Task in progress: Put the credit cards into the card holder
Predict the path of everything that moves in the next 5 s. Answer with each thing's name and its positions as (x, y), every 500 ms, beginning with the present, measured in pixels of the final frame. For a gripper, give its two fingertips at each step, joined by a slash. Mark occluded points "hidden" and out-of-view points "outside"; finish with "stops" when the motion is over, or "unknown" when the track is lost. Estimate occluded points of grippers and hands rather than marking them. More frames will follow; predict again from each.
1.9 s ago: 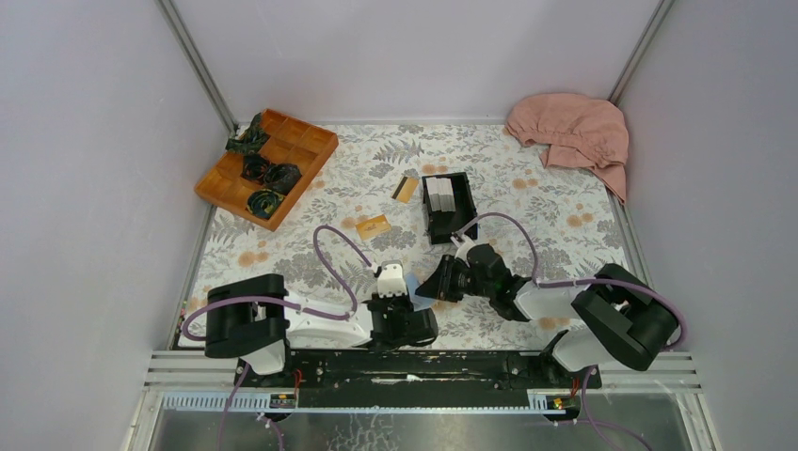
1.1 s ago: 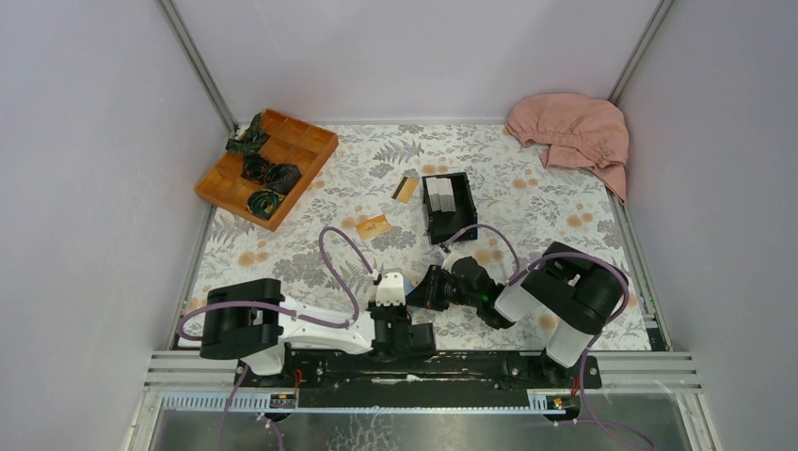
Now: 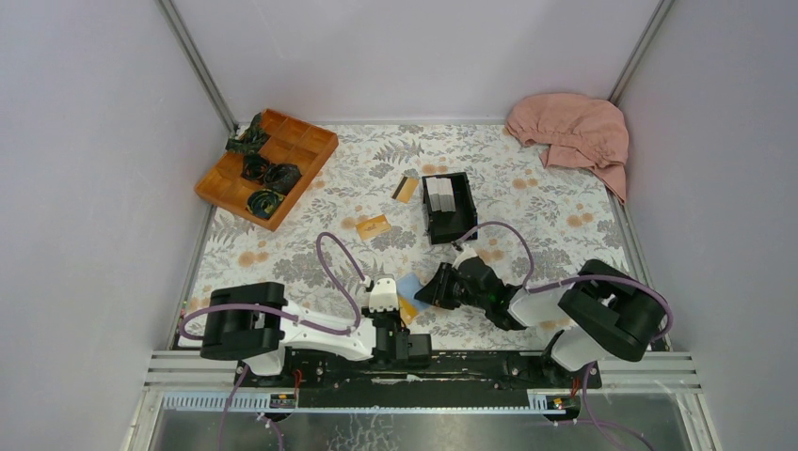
robot's left gripper: (388, 317)/(388, 317) (387, 314)/(387, 314) (387, 312)/(387, 312) (390, 309)/(390, 309) (393, 307)/(394, 307) (387, 311)/(389, 311) (389, 309)/(393, 309) (393, 305)/(398, 305) (396, 301)/(401, 301) (401, 297)/(406, 296) (404, 293)/(410, 292)

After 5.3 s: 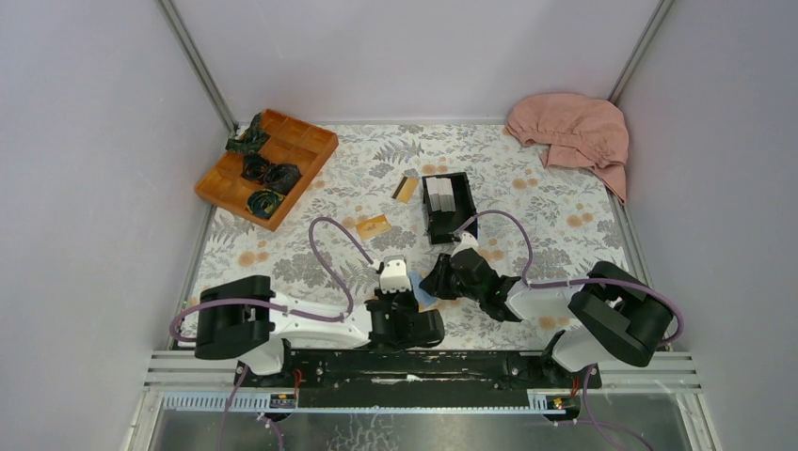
robot's left gripper: (403, 292)/(409, 292) (382, 311)/(401, 309) (386, 310)/(405, 307) (392, 309)/(414, 305) (398, 307)/(420, 302) (398, 305)/(421, 300) (393, 303)/(417, 297) (394, 299)/(418, 293) (394, 300)/(418, 295) (397, 295)/(421, 289) (398, 291)/(422, 287)

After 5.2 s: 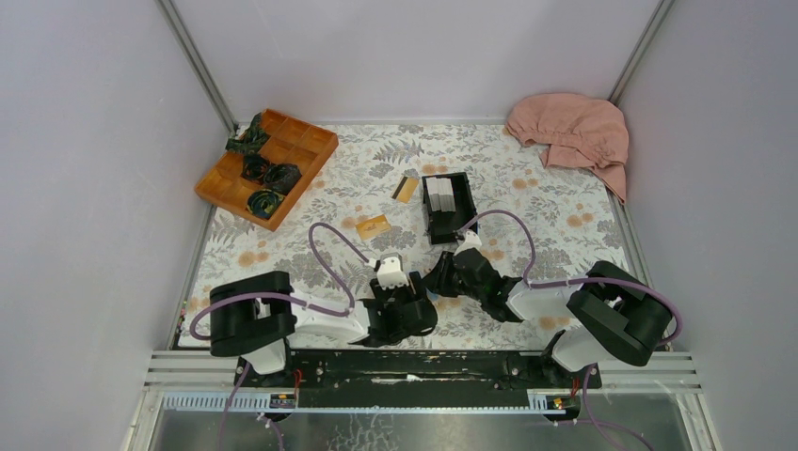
robot's left gripper: (399, 289)/(423, 285) (399, 278)/(423, 273) (396, 268)/(419, 262) (393, 272)/(416, 266) (384, 278)/(402, 274) (385, 284)/(387, 283) stops

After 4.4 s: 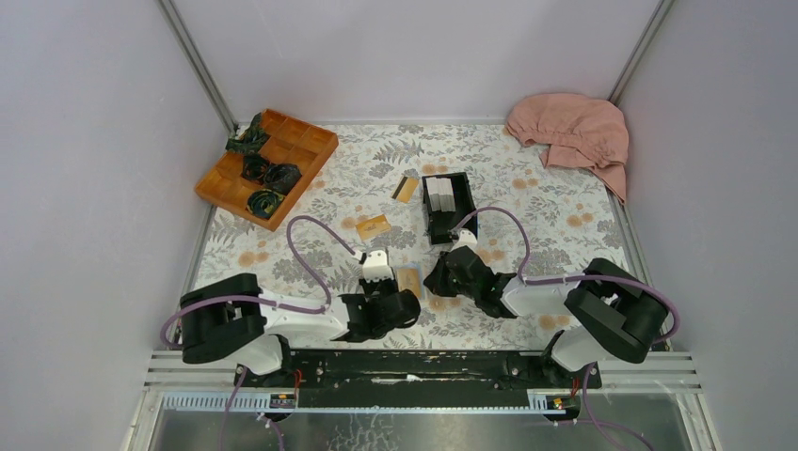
robot's left gripper: (392, 281)/(395, 281) (392, 283)/(395, 282) (385, 288)/(385, 288) (393, 290)/(393, 290) (395, 291)/(395, 291) (392, 288)/(393, 288) (377, 274)/(393, 272) (364, 246)/(399, 242) (380, 221)/(414, 218) (389, 206)/(420, 202) (393, 208)/(423, 204)
robot's right gripper: (425, 281)/(425, 281) (427, 286)/(429, 286) (427, 288)/(429, 288) (427, 289)/(429, 289) (426, 289)/(428, 289) (424, 289)/(428, 289) (427, 282)/(434, 281) (427, 242)/(450, 238) (454, 197)/(476, 198) (446, 186)/(464, 188) (444, 183)/(458, 187)

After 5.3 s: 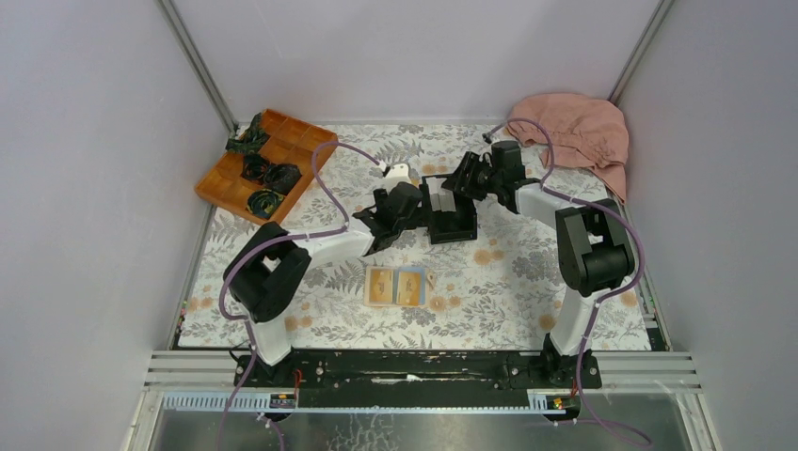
gold credit card with black stripe: hidden hidden hidden hidden (459, 198) (461, 191) (463, 215) (451, 257) (436, 277) (428, 278) (424, 277)
robot's left gripper: (397, 209)/(426, 206) (401, 212)/(428, 209) (402, 213)/(429, 210) (402, 213)/(428, 210) (401, 212)/(428, 209) (400, 202)/(428, 198) (394, 205)/(421, 204) (413, 232)/(433, 243) (424, 251)/(438, 264) (432, 271)/(433, 272) (432, 272)/(432, 272)
robot's right gripper: (443, 185)/(454, 190) (445, 188)/(450, 190) (445, 188)/(449, 190) (449, 189)/(451, 190) (458, 191)/(459, 191) (466, 185)/(466, 185) (479, 198)/(479, 198) (464, 256)/(464, 256) (447, 267)/(447, 267) (440, 266)/(440, 266) (441, 262)/(447, 260)

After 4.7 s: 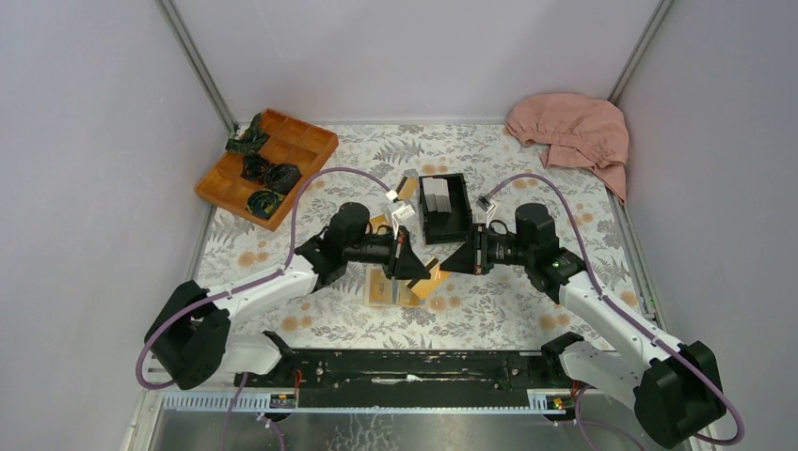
gold credit card with black stripe: (425, 279) (424, 277) (420, 261) (422, 259) (425, 257) (426, 256) (424, 256) (422, 257) (414, 266) (422, 274) (430, 278)
robot's left gripper: (432, 272)/(432, 272) (428, 270)/(428, 270) (420, 253)/(420, 253) (423, 247)/(423, 247) (425, 247)/(425, 247) (426, 247)/(426, 247) (423, 248)/(424, 248) (406, 249)/(412, 247) (365, 258)/(373, 253) (367, 281)/(369, 280) (371, 287)/(371, 287)
robot's right gripper: (440, 266)/(440, 266) (445, 260)/(452, 258) (445, 271)/(451, 271) (435, 267)/(439, 267) (433, 265)/(437, 265) (431, 262)/(432, 262) (428, 262)/(428, 262) (426, 263)/(426, 263) (412, 268)/(412, 268) (424, 277)/(424, 277) (433, 283)/(433, 283)

